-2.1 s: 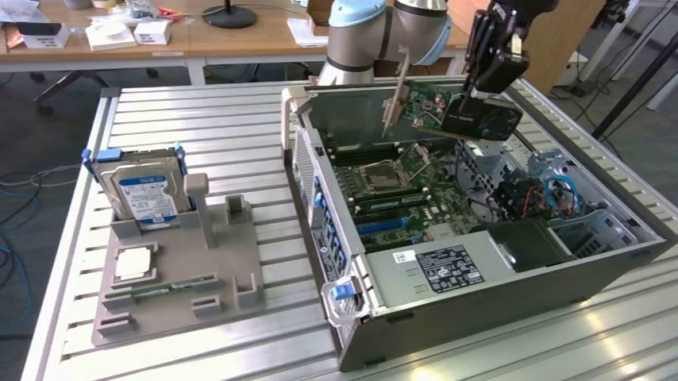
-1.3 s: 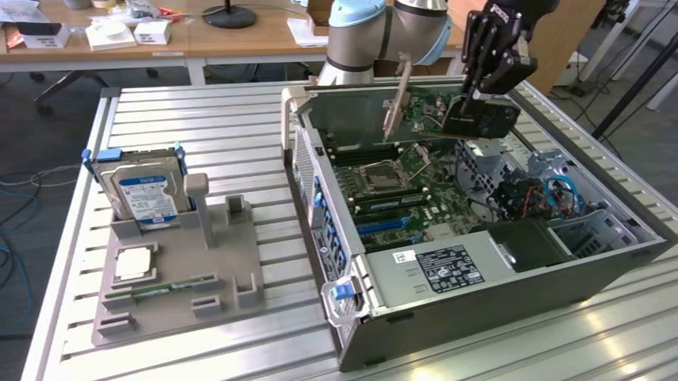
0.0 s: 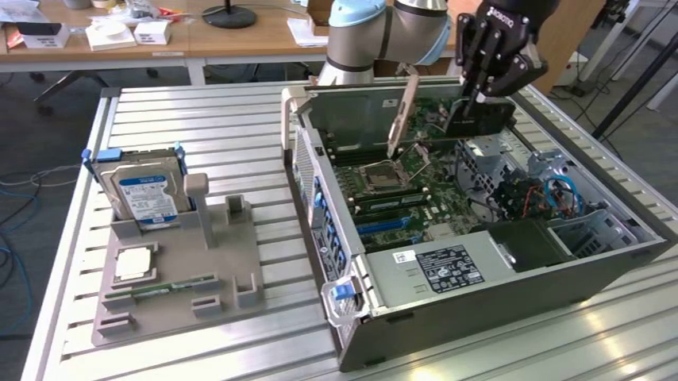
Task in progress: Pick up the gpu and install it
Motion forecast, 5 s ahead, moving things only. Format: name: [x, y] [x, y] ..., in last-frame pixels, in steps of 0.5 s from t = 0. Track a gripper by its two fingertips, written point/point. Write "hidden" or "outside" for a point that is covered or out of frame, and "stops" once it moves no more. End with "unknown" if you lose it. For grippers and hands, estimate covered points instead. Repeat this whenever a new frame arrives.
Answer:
graphics card with black fan: [456, 117] [456, 118] [455, 119] [455, 121] [453, 125] [451, 130] [449, 135] [447, 139] [445, 144] [444, 148] [442, 152]
gripper: [462, 108]/[469, 115] [462, 108]/[469, 115] [462, 109]/[469, 116] [460, 111]/[467, 119] [458, 116]/[465, 124] [455, 121]/[462, 129] [453, 126]/[460, 134] [451, 131]/[458, 139] [449, 135]/[456, 143] [447, 140]/[454, 148] [446, 144]/[452, 152]

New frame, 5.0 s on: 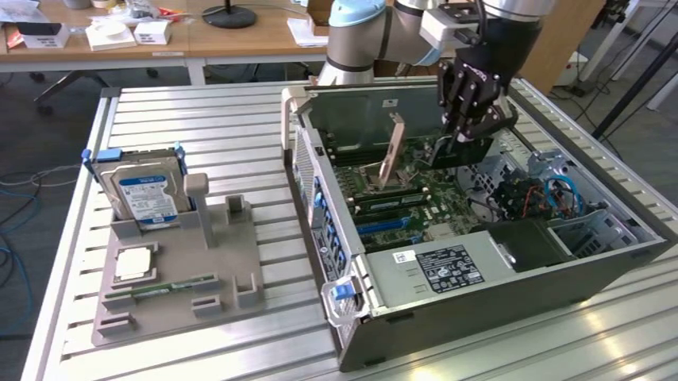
graphics card with black fan: [442, 152] [440, 156] [438, 160] [436, 163] [434, 166] [433, 168] [431, 170] [430, 171] stops
gripper: [446, 144]/[452, 152] [444, 148]/[450, 156] [443, 151]/[449, 159] [441, 154]/[447, 162] [439, 158]/[445, 166] [438, 161]/[444, 169] [437, 164]/[442, 171] [437, 164]/[442, 172] [434, 165]/[440, 172] stops

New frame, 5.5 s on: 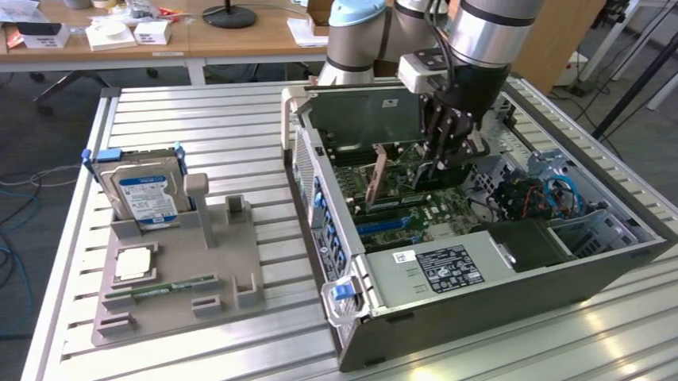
graphics card with black fan: [424, 175] [422, 178] [421, 181] [420, 184] [418, 185] [417, 186] [416, 186] [414, 187] [413, 188] stops
gripper: [428, 170]/[433, 177] [426, 174]/[431, 181] [425, 176]/[430, 184] [424, 178]/[429, 185] [423, 180]/[428, 188] [423, 181]/[428, 189] [421, 181]/[426, 189] [418, 182]/[423, 190] [416, 184]/[421, 192] stops

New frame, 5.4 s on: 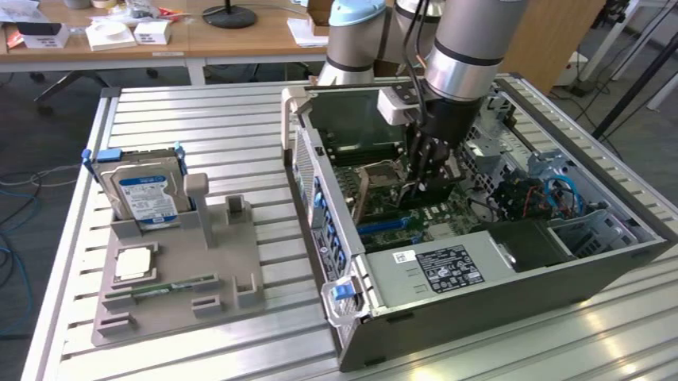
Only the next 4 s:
graphics card with black fan: [409, 192] [407, 192] [405, 193] [403, 194] [400, 194] [397, 194] [395, 195] stops
gripper: [411, 188]/[416, 196] [409, 190]/[413, 198] [408, 191]/[412, 199] [406, 191]/[410, 199] [403, 191]/[408, 199] [401, 192]/[406, 200] stops

